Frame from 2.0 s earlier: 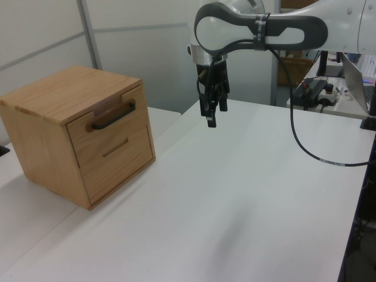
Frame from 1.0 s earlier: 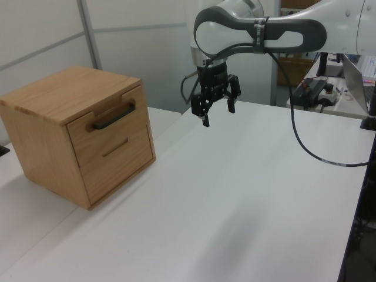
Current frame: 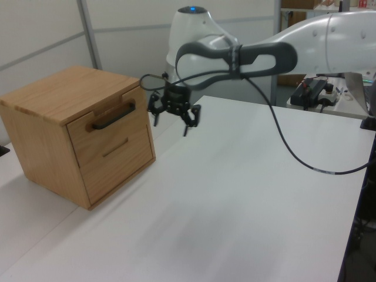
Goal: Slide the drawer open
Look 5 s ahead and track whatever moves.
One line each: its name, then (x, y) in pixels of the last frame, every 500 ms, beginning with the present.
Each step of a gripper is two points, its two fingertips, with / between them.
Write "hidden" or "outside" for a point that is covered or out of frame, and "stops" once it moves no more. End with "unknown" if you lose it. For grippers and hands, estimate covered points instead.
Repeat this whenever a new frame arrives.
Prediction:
wooden drawer with black handle: (109, 126) (109, 126) (109, 126) (109, 126) (109, 126) (109, 126) (110, 127) (113, 129) (117, 131) (121, 132) (126, 134)
gripper: (186, 135)/(159, 126) (155, 128)/(134, 110) (137, 121)/(121, 98) (127, 120)/(116, 103) (124, 127)/(117, 116) (120, 120)/(117, 116) (122, 121)/(119, 117) (129, 123)/(126, 119) (139, 127)/(136, 122) (147, 130)/(144, 126) (156, 133)/(153, 129)

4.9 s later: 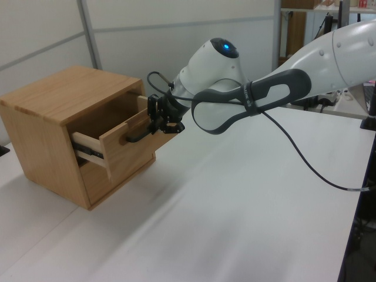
wooden drawer with black handle: (124, 133) (132, 136) (136, 138) stops
gripper: (153, 132)/(150, 128) (169, 144)/(165, 140) (183, 143)/(178, 140) (188, 138)/(183, 135) (197, 130)/(192, 128) (202, 125)/(197, 123) (215, 129)/(192, 123) (234, 129)/(203, 135) (234, 127)/(212, 141) (234, 123)/(217, 140) (232, 119)/(216, 136)

